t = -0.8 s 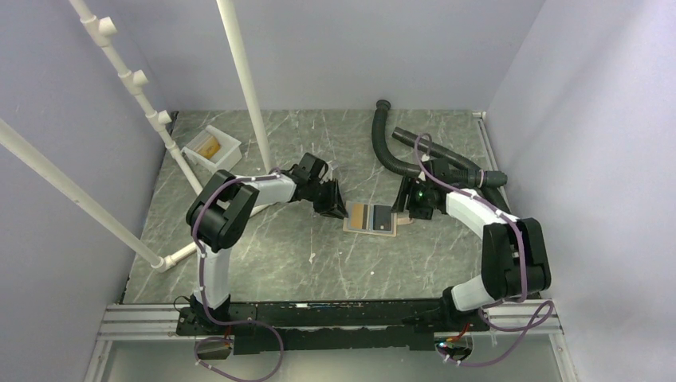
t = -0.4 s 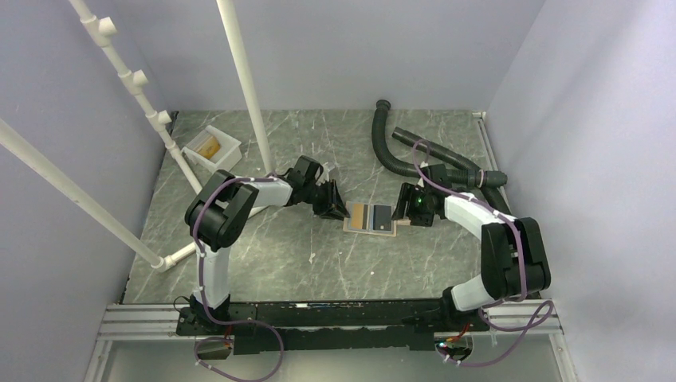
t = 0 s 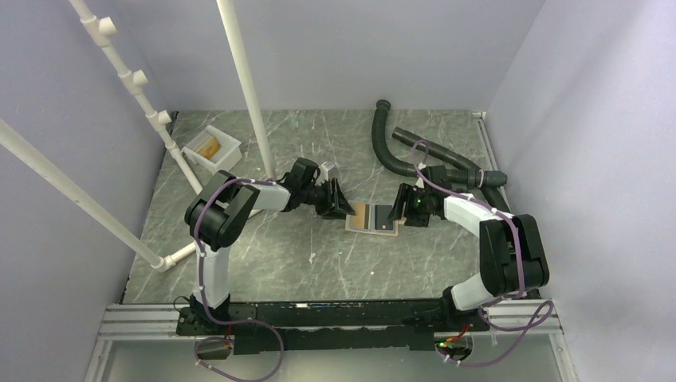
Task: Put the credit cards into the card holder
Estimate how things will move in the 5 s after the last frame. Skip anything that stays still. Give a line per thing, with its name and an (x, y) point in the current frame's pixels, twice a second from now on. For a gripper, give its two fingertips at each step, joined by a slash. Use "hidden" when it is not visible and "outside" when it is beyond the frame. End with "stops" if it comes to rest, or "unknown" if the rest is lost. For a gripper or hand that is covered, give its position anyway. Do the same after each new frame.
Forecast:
robot's left gripper: (348, 217)/(355, 213) (358, 205)/(365, 201) (370, 216)/(375, 213) (374, 216)/(374, 216) (374, 221)/(374, 221) (374, 221)/(374, 221) (375, 221)/(375, 221) (375, 221)/(375, 221) (374, 221)/(374, 221) (374, 221)/(376, 220) (357, 215)/(370, 216)
robot's right gripper: (388, 218)/(404, 223) (374, 218)/(387, 223) (401, 211)/(412, 216) (400, 217)/(404, 219) (400, 217)/(400, 217) (384, 215)/(384, 215) (380, 216)/(380, 216) (378, 214)/(378, 214) (377, 215)/(377, 215) (374, 214)/(374, 214) (358, 209)/(378, 208)

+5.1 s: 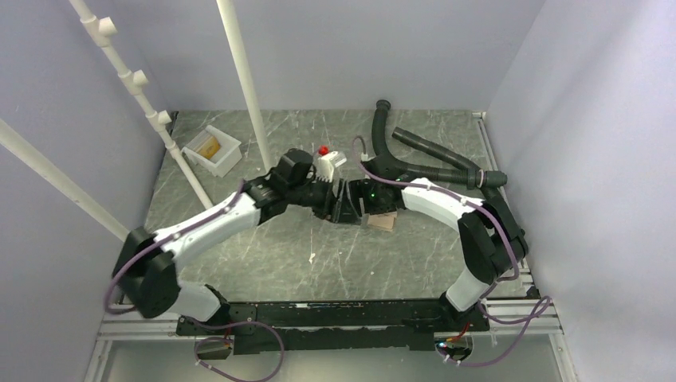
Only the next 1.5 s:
tan card holder: (382, 214) (384, 213) (424, 220) (428, 226)
robot's left gripper: (348, 216)/(360, 221) (316, 225)/(331, 233) (308, 229)/(323, 237) (293, 194)/(315, 207)
robot's right gripper: (354, 215)/(376, 211) (371, 215)/(389, 212) (414, 216)/(428, 222) (436, 155)/(470, 162)

